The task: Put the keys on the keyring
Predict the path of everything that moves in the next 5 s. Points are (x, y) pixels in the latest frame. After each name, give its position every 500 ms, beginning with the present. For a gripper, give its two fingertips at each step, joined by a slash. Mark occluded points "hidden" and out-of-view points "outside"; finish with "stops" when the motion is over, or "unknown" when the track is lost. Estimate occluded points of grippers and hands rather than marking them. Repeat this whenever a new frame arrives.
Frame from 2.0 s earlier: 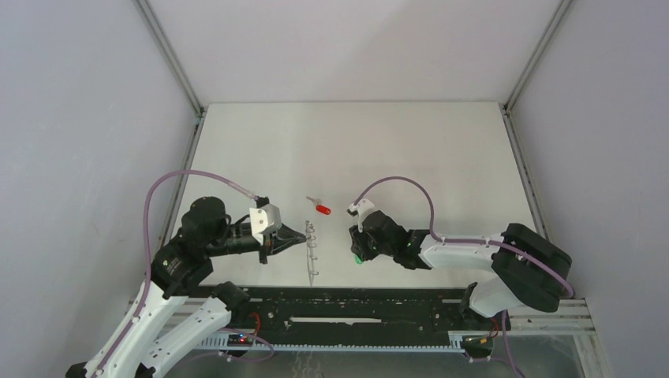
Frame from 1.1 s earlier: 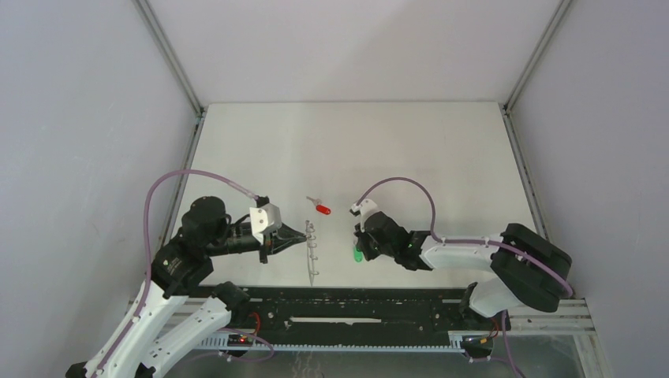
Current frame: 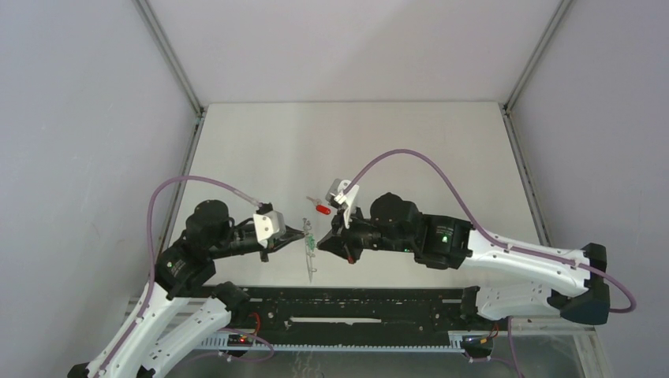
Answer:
robot's right gripper: (318, 245)/(318, 245) (311, 243)/(311, 243) (312, 237)/(312, 237) (312, 236)/(312, 236) (309, 235)/(309, 235) (311, 235)/(311, 235) (313, 233)/(313, 233) (315, 233)/(315, 233) (321, 235)/(321, 235) (322, 242)/(322, 242) (327, 244)/(329, 234)

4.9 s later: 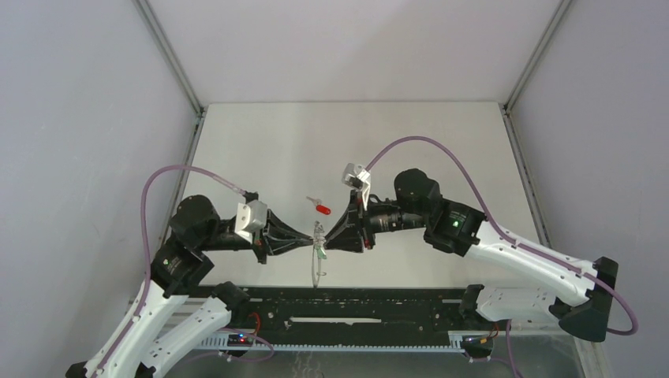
large metal keyring: (317, 254) (317, 253) (318, 252) (318, 252) (319, 251) (318, 253) (317, 258) (316, 260) (313, 252) (313, 239) (314, 236)
key with green tag: (322, 250) (324, 249) (324, 249) (325, 248) (325, 247) (323, 248) (321, 251) (321, 251) (323, 237) (321, 223) (320, 222)
robot's left gripper: (313, 241)/(313, 241) (314, 238)/(314, 238) (314, 237)/(314, 237) (314, 236)/(314, 236) (314, 235)/(314, 235) (316, 236)/(316, 237) (312, 245)/(312, 247) (312, 247)/(312, 247) (311, 232)/(311, 232) (310, 220)/(310, 220) (308, 217)/(308, 217)
robot's right gripper: (325, 244)/(326, 237) (332, 242)/(333, 214) (325, 233)/(324, 217) (317, 237)/(316, 226) (315, 232)/(315, 232) (315, 233)/(315, 233) (310, 240)/(310, 240) (307, 241)/(309, 234) (332, 234)/(340, 201) (334, 220)/(337, 199) (326, 222)/(333, 204)

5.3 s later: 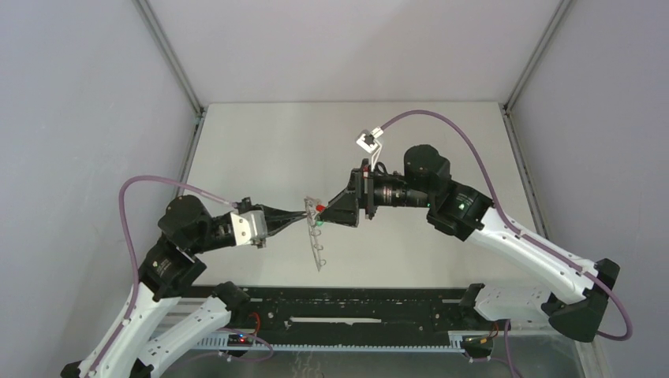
large metal keyring: (315, 234) (311, 232) (308, 237) (309, 236) (314, 235) (317, 241) (318, 242) (318, 242) (319, 249) (318, 255) (315, 258)
key with green tag: (319, 221) (316, 226) (317, 232) (317, 234) (317, 231) (325, 230) (325, 230) (326, 232) (325, 241) (323, 245) (321, 248)
robot's left gripper: (307, 214)/(307, 214) (306, 215)/(306, 215) (305, 216)/(305, 216) (306, 216)/(306, 216) (308, 218)/(308, 218) (312, 222)/(312, 222) (313, 221)/(313, 221) (313, 222)/(313, 222) (314, 222)/(315, 230) (312, 231)/(313, 243) (312, 240)/(312, 245)
robot's right gripper: (318, 216)/(329, 205) (314, 223)/(318, 216) (314, 223)/(314, 222) (314, 224)/(314, 224) (324, 217)/(326, 210) (332, 219)/(330, 202) (319, 222)/(318, 213) (313, 221)/(313, 220) (314, 228)/(314, 228) (313, 239)/(313, 239) (311, 242)/(311, 242)

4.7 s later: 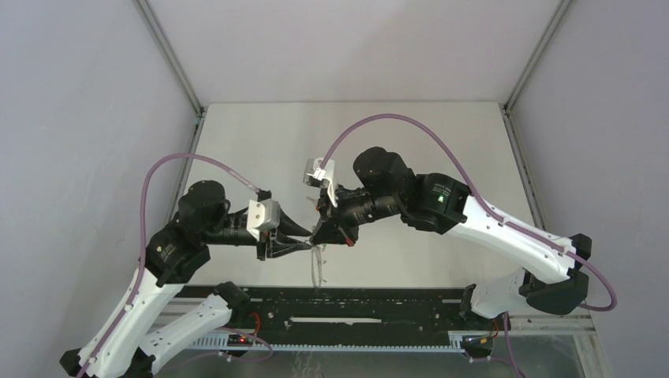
large metal keyring: (317, 258) (314, 258) (311, 255) (314, 247) (315, 245) (314, 245) (313, 243) (313, 243) (311, 245) (314, 243) (318, 242)
key with green tag: (322, 246) (320, 251) (320, 250) (323, 231) (321, 233) (320, 236) (314, 234) (320, 236) (326, 233) (319, 238) (324, 236)
robot's left gripper: (312, 236)/(312, 245) (312, 245)/(312, 245) (309, 241)/(309, 241) (311, 227)/(311, 227) (311, 224)/(311, 224) (311, 224)/(311, 224) (310, 223)/(310, 223) (311, 221)/(311, 221) (311, 221)/(311, 221) (314, 220)/(314, 220) (318, 221)/(318, 221)
robot's right gripper: (311, 241)/(311, 241) (311, 243)/(311, 243) (323, 232)/(327, 218) (326, 230)/(327, 219) (319, 231)/(320, 223) (317, 230)/(317, 225) (319, 230)/(319, 230) (326, 231)/(326, 231) (328, 232)/(328, 232) (341, 216)/(342, 210) (328, 216)/(327, 209)

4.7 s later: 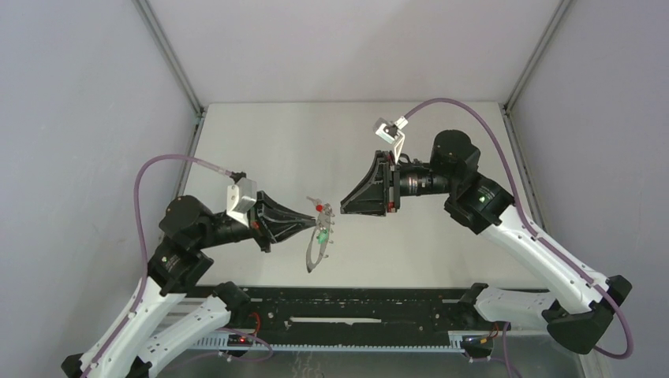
large metal keyring: (319, 239) (318, 244) (318, 244) (318, 257) (315, 264) (311, 263) (311, 263) (311, 263) (311, 263) (310, 262) (315, 252)
key with green tag: (322, 235) (325, 237) (323, 236) (324, 252) (315, 253) (307, 244) (307, 244) (307, 244) (307, 244) (310, 244) (315, 239)
robot's left gripper: (316, 220)/(316, 220) (318, 220)/(318, 220) (317, 220)/(317, 220) (317, 222)/(317, 222) (318, 231)/(318, 232) (291, 205)/(295, 215) (282, 208)/(287, 217) (286, 213)/(289, 222) stops
robot's right gripper: (341, 208)/(341, 204) (322, 225)/(321, 219) (317, 224)/(317, 220) (316, 221)/(316, 221) (323, 231)/(323, 231) (324, 245)/(331, 236) (310, 248)/(316, 240) (304, 237)/(310, 229) (307, 243)/(312, 235) (311, 238)/(311, 238) (314, 227)/(314, 227)

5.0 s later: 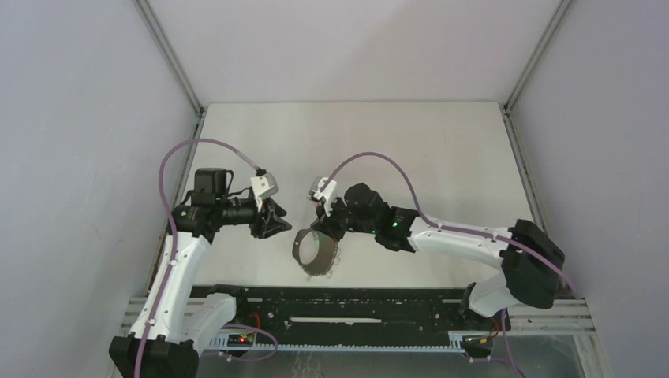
key with green tag: (316, 238) (323, 246) (320, 254) (318, 251) (317, 249) (318, 260) (317, 264) (315, 261) (315, 259) (316, 257) (320, 264)
robot's left gripper: (287, 215)/(291, 226) (296, 224)/(298, 240) (308, 237)/(308, 254) (307, 237)/(307, 248) (313, 231)/(313, 241) (314, 241)/(314, 241) (313, 244)/(313, 244) (312, 244)/(312, 244) (312, 242)/(312, 242) (312, 241)/(312, 241) (312, 242)/(310, 256)
robot's right gripper: (312, 226)/(312, 226) (311, 237)/(311, 237) (313, 249)/(313, 249) (314, 234)/(314, 234) (313, 232)/(313, 232) (312, 237)/(312, 237) (314, 238)/(314, 237) (322, 247)/(321, 229) (318, 249)/(317, 235) (311, 238)/(311, 238) (316, 245)/(316, 245)

